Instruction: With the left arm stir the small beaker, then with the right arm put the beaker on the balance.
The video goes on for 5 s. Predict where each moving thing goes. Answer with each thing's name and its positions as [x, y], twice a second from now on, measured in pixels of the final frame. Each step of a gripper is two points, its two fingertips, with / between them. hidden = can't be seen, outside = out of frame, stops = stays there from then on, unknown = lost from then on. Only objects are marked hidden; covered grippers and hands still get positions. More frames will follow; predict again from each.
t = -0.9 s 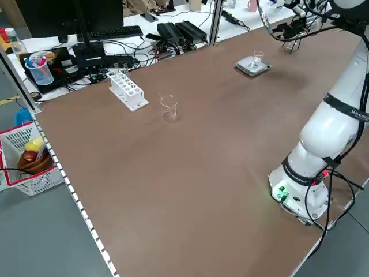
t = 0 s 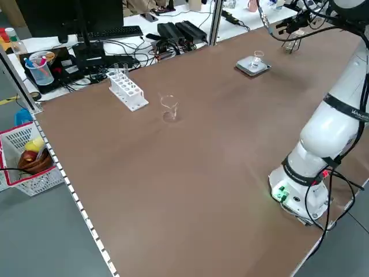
black robot gripper: [276, 27]/[280, 33] [277, 25]/[281, 30] [277, 15]/[280, 22] [277, 8]/[281, 14] [276, 8]/[282, 12] outside outside outside outside outside outside

